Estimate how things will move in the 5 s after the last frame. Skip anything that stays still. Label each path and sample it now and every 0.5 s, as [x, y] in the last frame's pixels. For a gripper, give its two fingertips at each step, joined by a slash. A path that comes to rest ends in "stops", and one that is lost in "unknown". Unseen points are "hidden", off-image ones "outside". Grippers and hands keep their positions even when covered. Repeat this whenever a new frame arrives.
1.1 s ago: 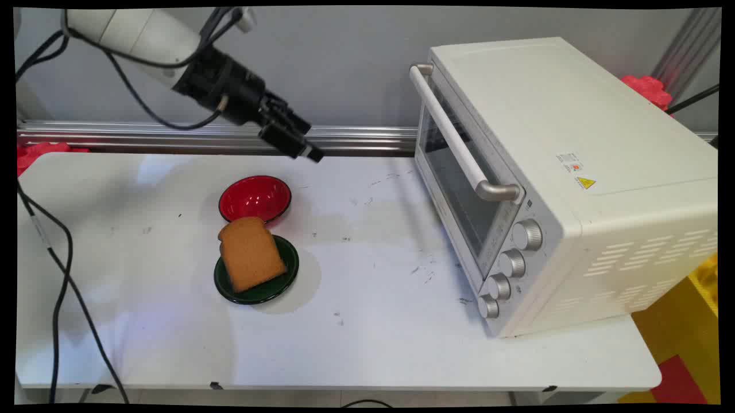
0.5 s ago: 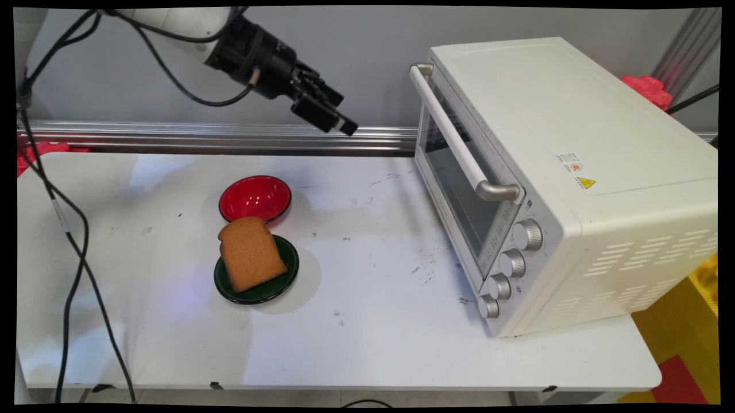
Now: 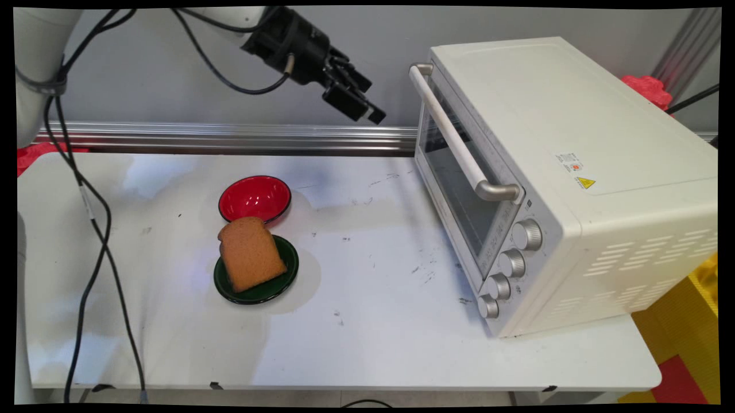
black robot gripper: [381, 118]/[369, 87] [407, 106]/[395, 75] [428, 93]/[416, 63] [439, 88]/[429, 67] [455, 84]/[446, 69] [464, 86]/[456, 71] [465, 91]/[458, 76] [455, 101]/[450, 85] [455, 109]/[449, 93] [459, 115]/[452, 99] [462, 121]/[456, 105]

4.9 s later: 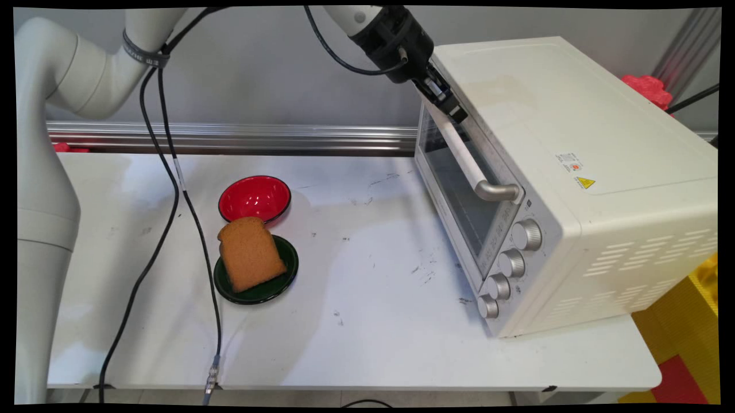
glass oven door with handle: [458, 172] [458, 172] [451, 174] [440, 176] [428, 181] [420, 187] [411, 192] [406, 195] [402, 200] [398, 204] [395, 208]
black robot gripper: [463, 119]/[456, 103] [461, 126]/[454, 110] [449, 135]/[443, 119] [428, 144]/[422, 128] [408, 154]/[403, 138] [392, 164]/[387, 148] [380, 174]/[376, 158] [371, 181]/[366, 166] [362, 188]/[356, 173] [354, 195]/[349, 179] [347, 201]/[342, 186]

